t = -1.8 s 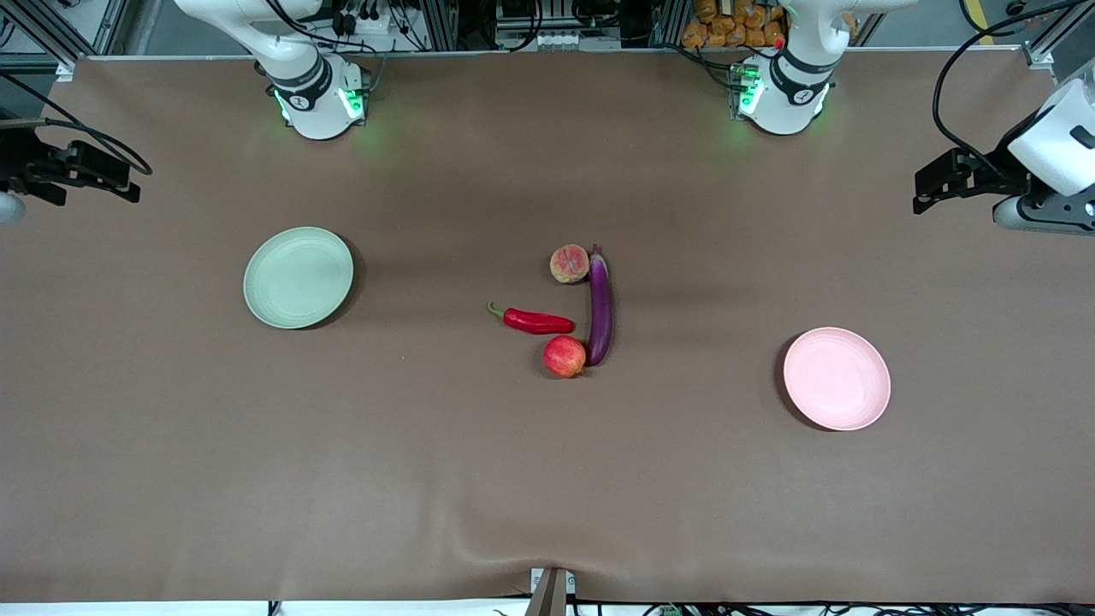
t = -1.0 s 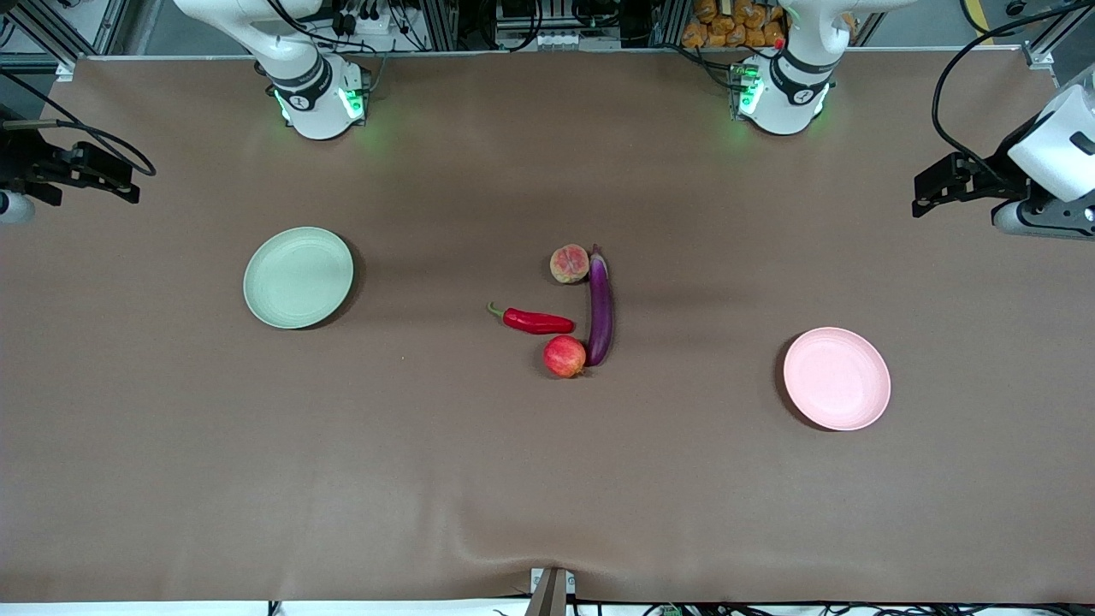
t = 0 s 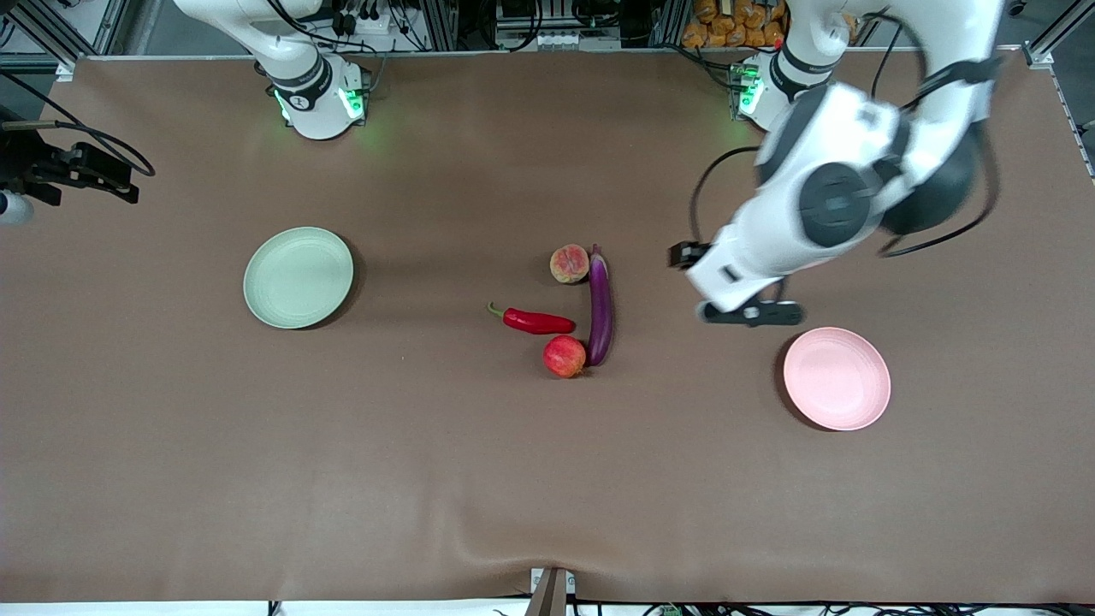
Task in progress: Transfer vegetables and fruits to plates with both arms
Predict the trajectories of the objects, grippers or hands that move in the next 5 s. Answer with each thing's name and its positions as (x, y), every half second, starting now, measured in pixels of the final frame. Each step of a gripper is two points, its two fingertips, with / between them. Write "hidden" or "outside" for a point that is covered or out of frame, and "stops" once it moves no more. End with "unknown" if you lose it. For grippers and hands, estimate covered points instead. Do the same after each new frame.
purple eggplant: (600, 308) (600, 308) (600, 308) (600, 308) (600, 308) (607, 314) (641, 334) (771, 372) (851, 380) (868, 376) (879, 375)
robot's left gripper: (683, 266)/(741, 267) (585, 304)/(635, 293) (565, 325)/(610, 312) (575, 326)/(617, 315) (584, 319)/(625, 309) (597, 317)/(614, 312) (632, 342)/(650, 337) (770, 385)/(790, 378) (868, 390)/(889, 386) (855, 385)/(876, 384) (873, 382)/(894, 381)
robot's right gripper: (62, 199)/(134, 196) (63, 199)/(134, 197) (63, 199)/(134, 197) (64, 199)/(135, 197) (65, 200)/(137, 197) (67, 200)/(138, 197) (91, 215)/(159, 212) (185, 239)/(245, 233) (293, 237)/(347, 245) (445, 222)/(495, 238) (515, 230)/(560, 248)

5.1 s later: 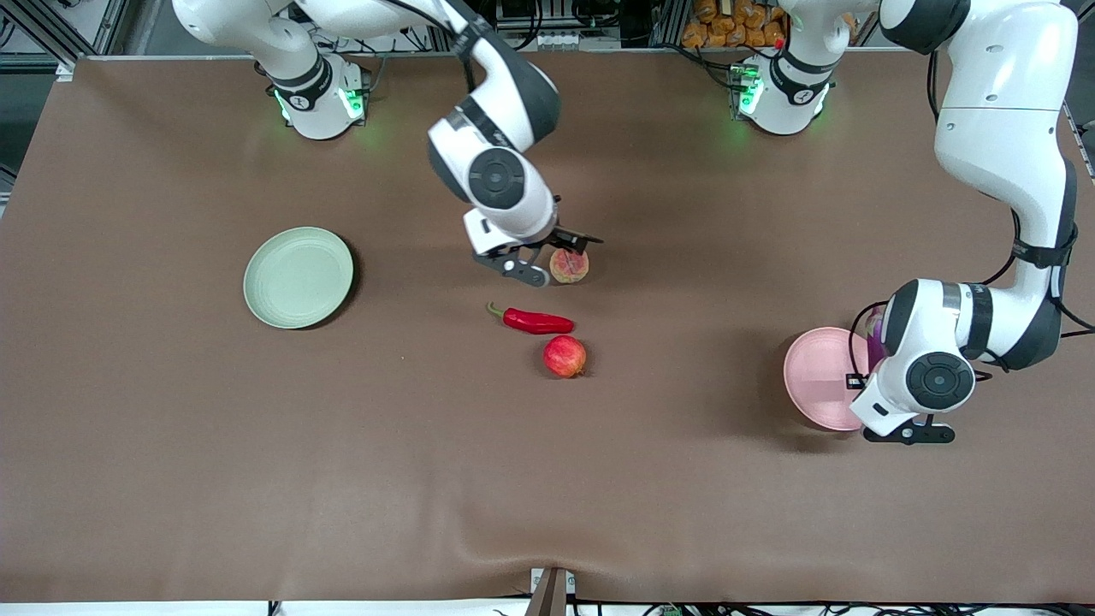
pinkish peach: (570, 264) (570, 264) (570, 264) (570, 264) hidden (447, 267) (340, 270) (276, 272) (263, 287) (263, 279) (263, 269)
robot's left gripper: (872, 382)/(893, 381) (864, 382)/(884, 382) (855, 384)/(888, 384) (845, 385)/(898, 385) (847, 392)/(901, 391) (794, 408)/(845, 399) (634, 356)/(680, 334) (538, 333)/(577, 306) (519, 330)/(545, 295) (524, 351)/(542, 315) (522, 347)/(540, 312)
robot's right gripper: (526, 230)/(570, 247) (545, 243)/(586, 260) (548, 257)/(588, 274) (546, 258)/(583, 274) (540, 263)/(572, 277) (455, 263)/(493, 276) (313, 273)/(352, 277) (253, 277)/(288, 275) (239, 273)/(280, 270) (235, 281)/(277, 276) (271, 282)/(315, 282)

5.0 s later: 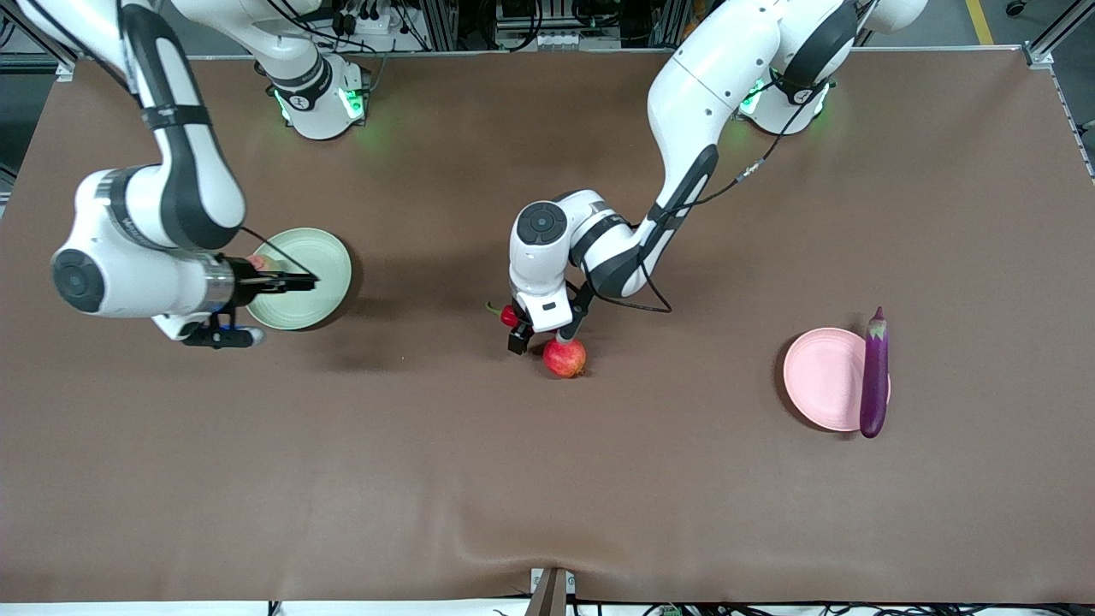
red chili pepper: (532, 322) (527, 322) (530, 324) (609, 356) (742, 400) (819, 392) hidden hidden hidden hidden hidden
red pomegranate: (565, 356) (565, 356) (566, 359) (556, 352) (567, 357) (565, 356) (565, 355) (565, 354) (557, 355) (494, 339) (397, 310)
robot's left gripper: (522, 348)/(541, 313) (521, 342)/(538, 311) (532, 332)/(538, 321) (611, 367)/(615, 352) (760, 423)/(765, 408) (837, 403)/(850, 396) (843, 377)/(859, 376) (843, 373)/(859, 373) (824, 380)/(868, 380) (807, 390)/(864, 389) (847, 341)/(913, 338)
robot's right gripper: (265, 282)/(309, 282) (313, 274)/(357, 284) (354, 268)/(397, 288) (394, 271)/(434, 297) (461, 317)/(499, 341) (512, 330)/(549, 353) (524, 343)/(557, 366) (542, 344)/(571, 370) (550, 347)/(577, 367) (498, 338)/(529, 362) (350, 304)/(388, 316)

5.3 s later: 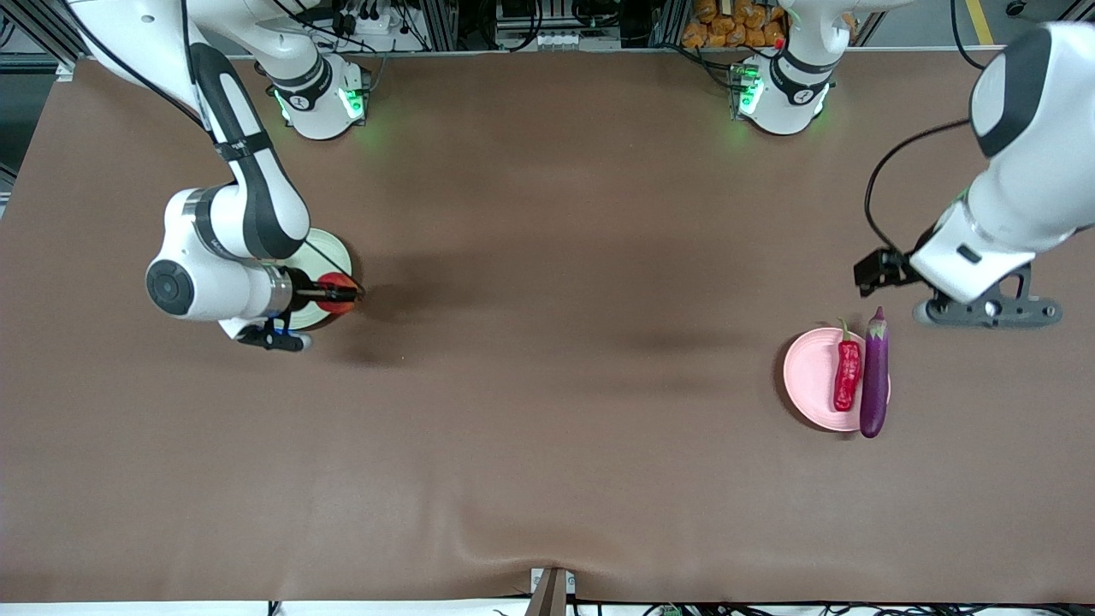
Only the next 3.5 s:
red pomegranate: (335, 293) (319, 273) (303, 254) (301, 242) stops
robot's left gripper: (864, 292)/(933, 293) (900, 239)/(974, 244) (907, 211)/(981, 216) (919, 209)/(994, 212) stops
robot's right gripper: (315, 287)/(351, 292) (275, 275)/(311, 276) (240, 294)/(282, 290) (112, 281)/(173, 270) (15, 207)/(89, 199) (71, 192)/(143, 187) (66, 192)/(139, 188) (55, 194)/(130, 190)

